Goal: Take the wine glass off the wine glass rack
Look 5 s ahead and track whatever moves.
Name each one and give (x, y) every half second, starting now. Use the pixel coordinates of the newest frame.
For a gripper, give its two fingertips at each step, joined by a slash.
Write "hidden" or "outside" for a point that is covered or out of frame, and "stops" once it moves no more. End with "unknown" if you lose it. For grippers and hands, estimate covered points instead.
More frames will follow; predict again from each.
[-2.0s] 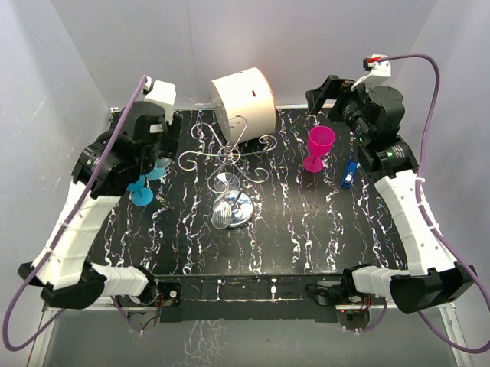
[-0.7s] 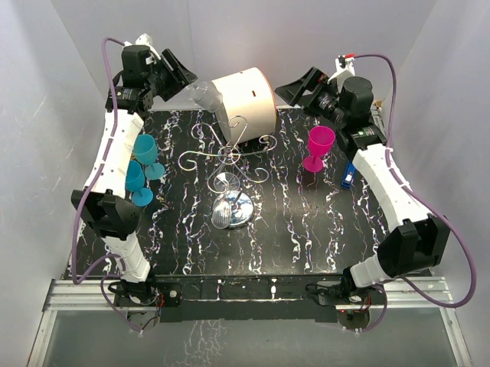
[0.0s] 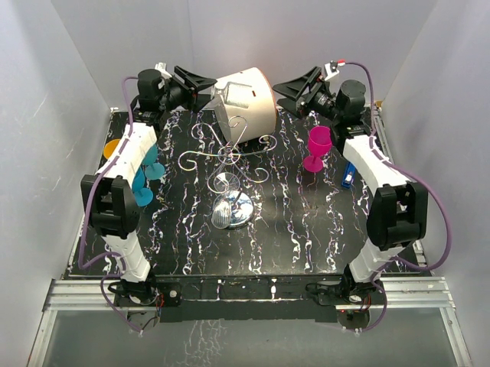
short clear wine glass: (234, 94) (249, 100) (255, 103) (272, 111) (303, 140) (319, 175) (321, 183) (321, 181) (317, 179) stops
robot's left gripper: (213, 95)/(215, 82) (229, 97)/(230, 84) (234, 102)/(236, 90) (210, 103)/(216, 83) (161, 112)/(178, 97) (140, 155)/(165, 143) (134, 168)/(160, 156) (133, 168)/(159, 157) (142, 143)/(169, 135) (191, 153)/(210, 174) (172, 152)/(199, 168)
robot's right gripper: (275, 87)/(279, 100) (263, 93)/(265, 103) (263, 98)/(263, 99) (277, 105)/(277, 106) (307, 129)/(308, 130) (322, 173)/(324, 173) (313, 177)/(315, 177) (314, 174)/(316, 174) (310, 169)/(319, 170) (310, 134)/(338, 138) (289, 142)/(310, 126)

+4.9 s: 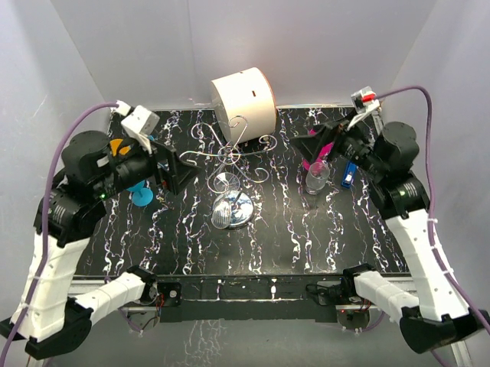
tall ribbed clear flute glass: (224, 204) (224, 204) (224, 204) (224, 204) (224, 204) (224, 204) (224, 205) (226, 206) (220, 204) (215, 201) (218, 196)
robot's left gripper: (176, 151)/(202, 168) (166, 151)/(195, 161) (164, 152)/(194, 159) (163, 153)/(193, 159) (160, 154)/(191, 160) (159, 155)/(190, 161) (158, 156)/(189, 161) (158, 156)/(189, 162) (156, 156)/(187, 162) stops
robot's right gripper: (291, 137)/(314, 126) (262, 181)/(268, 139) (245, 203)/(240, 176) (239, 200)/(235, 183) (233, 196)/(229, 186) (231, 192)/(229, 187) (230, 188)/(230, 186) (229, 186)/(229, 185) (225, 186)/(225, 185) (216, 182)/(216, 181) (221, 174)/(220, 173)

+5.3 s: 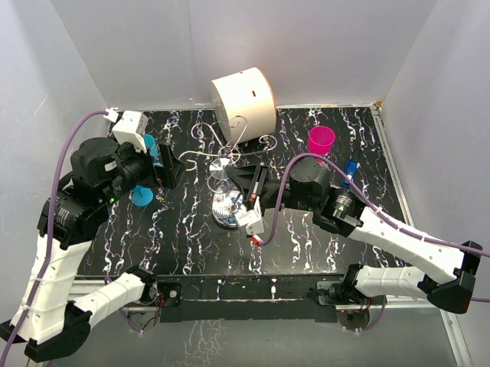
tall ribbed clear flute glass: (222, 193) (230, 198) (224, 191) (214, 181) (215, 120) (214, 100) (211, 108) (220, 101) (221, 84) (208, 72) (210, 65)
robot's left gripper: (154, 158)/(185, 164) (154, 158)/(186, 164) (155, 158)/(187, 164) (154, 152)/(185, 156) (130, 128)/(158, 123) (130, 103)/(150, 98) (160, 118)/(170, 116) (169, 122)/(177, 120) (182, 125)/(195, 125) (226, 115)/(228, 107) (223, 112)/(221, 108)
robot's right gripper: (226, 173)/(225, 172) (233, 177)/(232, 176) (247, 189)/(247, 188) (256, 173)/(257, 171) (276, 118)/(277, 118) (266, 110)/(267, 110) (272, 115)/(274, 115) (276, 117)/(277, 117) (274, 115)/(275, 116) (235, 115)/(236, 116) (235, 109)/(235, 110)

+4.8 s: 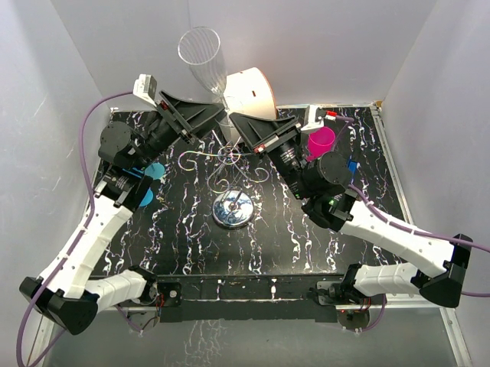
tall ribbed clear flute glass: (207, 68) (214, 61) (214, 63) (223, 67) (239, 79) (247, 94) (241, 121) (238, 135) (235, 142) (239, 145) (259, 140)
robot's left gripper: (225, 111)/(224, 105) (224, 111)/(222, 109) (225, 112)/(225, 110) (226, 112)/(226, 111) (224, 118)/(224, 117) (212, 119)/(212, 119) (192, 132)/(193, 132) (185, 137)/(185, 138) (185, 138)/(186, 138) (185, 138)/(186, 138) (162, 128)/(189, 136)
robot's right gripper: (233, 112)/(233, 113) (234, 108)/(234, 108) (234, 109)/(234, 110) (232, 114)/(232, 114) (251, 141)/(266, 142) (281, 116)/(313, 102) (275, 113)/(297, 104) (277, 126)/(286, 120) (265, 133)/(269, 130) (263, 137)/(264, 136) (299, 129)/(300, 128)

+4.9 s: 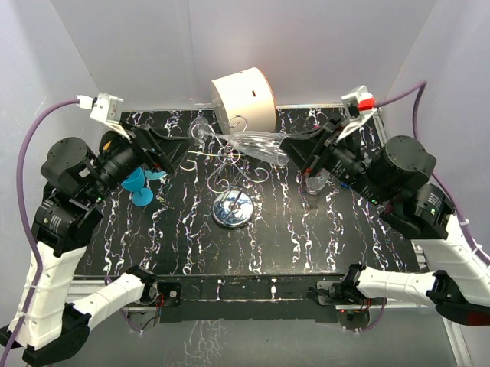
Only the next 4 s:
tall ribbed clear flute glass: (250, 144) (283, 131) (307, 116) (296, 133) (290, 155) (292, 166) stops
robot's left gripper: (168, 130)/(193, 137) (156, 128)/(184, 134) (155, 131)/(183, 136) (153, 134)/(181, 138) (153, 135)/(181, 139) (151, 137)/(179, 141) (151, 137)/(179, 141) (147, 129)/(177, 129) (129, 124)/(160, 123)
robot's right gripper: (277, 137)/(278, 136) (373, 107)/(375, 107) (311, 111)/(313, 111) (297, 132)/(299, 132) (297, 148)/(298, 148) (301, 160)/(303, 159) (299, 161)/(306, 160) (296, 139)/(325, 136) (356, 101)/(396, 103)

